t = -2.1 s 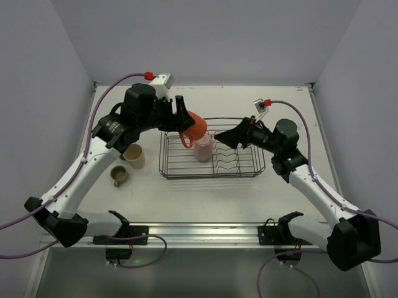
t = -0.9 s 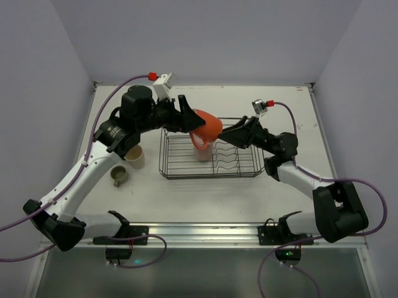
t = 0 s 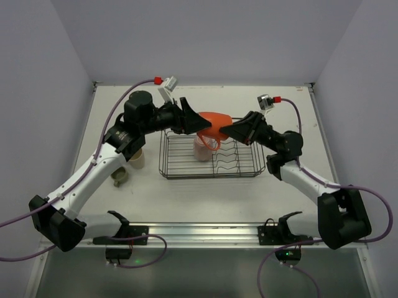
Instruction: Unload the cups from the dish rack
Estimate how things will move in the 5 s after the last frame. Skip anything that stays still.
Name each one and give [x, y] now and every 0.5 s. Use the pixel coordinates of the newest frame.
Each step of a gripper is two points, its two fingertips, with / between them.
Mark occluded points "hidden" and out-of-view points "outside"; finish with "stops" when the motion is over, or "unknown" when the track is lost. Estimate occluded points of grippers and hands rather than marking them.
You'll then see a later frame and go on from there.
orange mug: [215, 127] [214, 131] [215, 132] [237, 129] [284, 133] [292, 145] [294, 156] [293, 158] [291, 157] stops
robot's left gripper: [201, 122]/[210, 123] [201, 126]/[207, 126] [191, 114]/[199, 120] [179, 116]/[197, 119] [181, 133]/[202, 138] [190, 137]/[210, 143] [193, 137]/[213, 144] [193, 139]/[213, 146] stops
robot's right gripper: [220, 129]/[219, 129] [219, 132]/[219, 132] [219, 138]/[219, 138] [235, 112]/[235, 112] [276, 129]/[277, 129] [291, 141]/[292, 141] [287, 150]/[288, 150] [286, 153]/[286, 154] [283, 151]/[286, 152] [279, 149]/[288, 152] [275, 140]/[288, 146]

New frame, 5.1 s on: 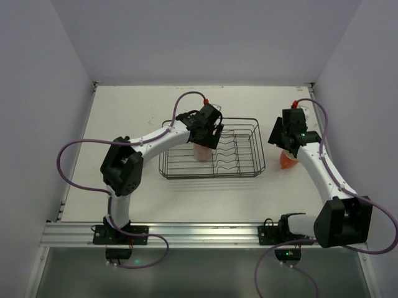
pink mug: [203, 148] [201, 147] [197, 140] [199, 134] [202, 131] [206, 127] stops
robot's left gripper: [196, 140]/[213, 145] [194, 140]/[211, 145] [189, 131]/[207, 136] [181, 119]/[198, 121] [190, 124]/[203, 125] [197, 121]/[208, 122] [197, 123]/[207, 123] [199, 123]/[208, 123] [200, 123]/[208, 123] [201, 122]/[207, 123] [200, 124]/[206, 127]
robot's right gripper: [274, 140]/[287, 145] [261, 140]/[275, 144] [239, 138]/[254, 140] [224, 138]/[232, 137] [219, 135]/[222, 133] [219, 138]/[219, 135] [216, 135]/[214, 136] [218, 133]/[215, 133] [218, 129]/[217, 130] [216, 128]/[216, 128] [215, 133]/[215, 133]

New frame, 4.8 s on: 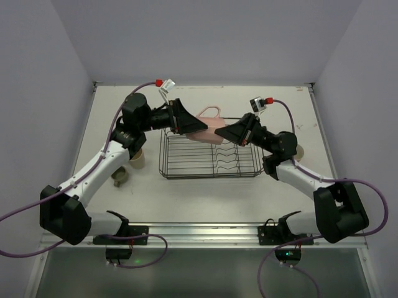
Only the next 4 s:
pink mug: [206, 129] [213, 124] [252, 117] [288, 113] [289, 119] [286, 128] stops
robot's left gripper: [201, 124]/[207, 126] [175, 104]/[190, 110] [171, 130]/[189, 131] [179, 137]/[196, 139] [183, 139]/[200, 141] [186, 140]/[203, 143] [186, 142]/[202, 144] [187, 144]/[203, 146] [182, 148]/[200, 150]
robot's right gripper: [215, 131]/[215, 131] [217, 136]/[217, 136] [251, 112]/[251, 112] [282, 110]/[282, 110] [282, 113]/[282, 113] [279, 121]/[279, 121] [277, 124]/[277, 124] [271, 122]/[285, 126] [261, 118]/[283, 123]

